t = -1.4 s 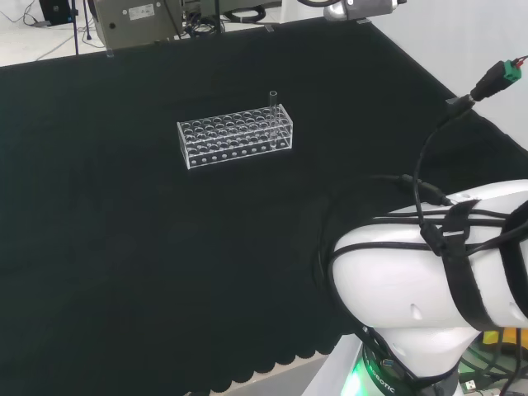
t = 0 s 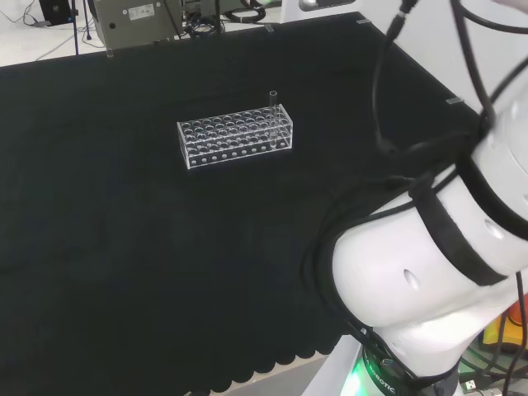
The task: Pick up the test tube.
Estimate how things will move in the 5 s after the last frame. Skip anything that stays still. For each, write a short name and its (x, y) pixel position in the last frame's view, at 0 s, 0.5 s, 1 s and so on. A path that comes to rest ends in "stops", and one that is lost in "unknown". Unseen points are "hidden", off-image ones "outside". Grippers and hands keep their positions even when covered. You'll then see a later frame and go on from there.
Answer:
clear glass test tube: (273, 120) (273, 120) (273, 120) (273, 120) (273, 120) (273, 120) (273, 121) (272, 122) (274, 117) (274, 111) (275, 96)
robot's hand: outside (262, 7) (271, 31) (274, 68) (272, 80) (271, 92) (266, 102) (267, 106) (271, 99) (271, 93) (271, 80)

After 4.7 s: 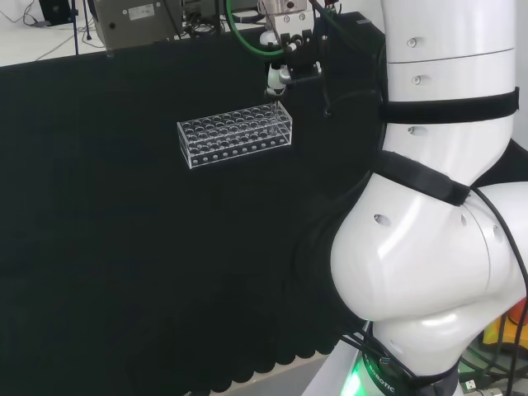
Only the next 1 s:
clear glass test tube: (275, 108) (275, 88) (275, 68)
robot's hand: (272, 90) (271, 71) (272, 48)

